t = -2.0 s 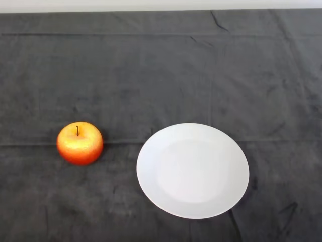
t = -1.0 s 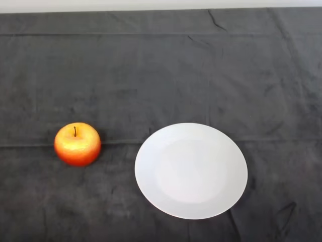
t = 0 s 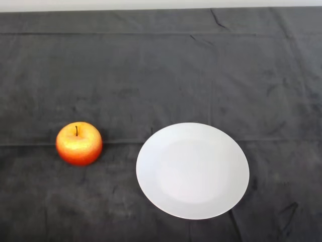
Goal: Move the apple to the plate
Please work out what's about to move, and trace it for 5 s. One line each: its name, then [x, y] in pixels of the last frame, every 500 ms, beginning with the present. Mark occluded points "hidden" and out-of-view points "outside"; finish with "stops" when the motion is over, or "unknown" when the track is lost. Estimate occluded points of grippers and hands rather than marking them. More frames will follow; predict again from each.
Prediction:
red and yellow apple: [80, 144] [80, 144] [80, 144] [80, 144] [81, 145] [90, 151] [94, 140] [127, 123] [163, 145] [179, 168] [178, 155]
robot's left hand: outside outside [25, 122] [60, 128] [85, 136] [104, 150] [108, 149] [137, 123] [174, 148] [192, 172] [185, 156]

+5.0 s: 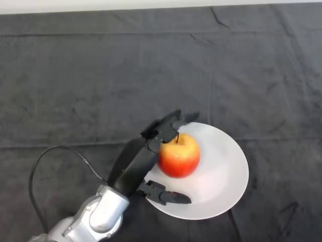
red and yellow apple: [178, 155] [178, 161] [179, 163] [179, 161] [179, 163] stops
robot's left hand: [185, 156] [149, 138] [104, 109] [38, 101] outside outside outside outside outside outside outside

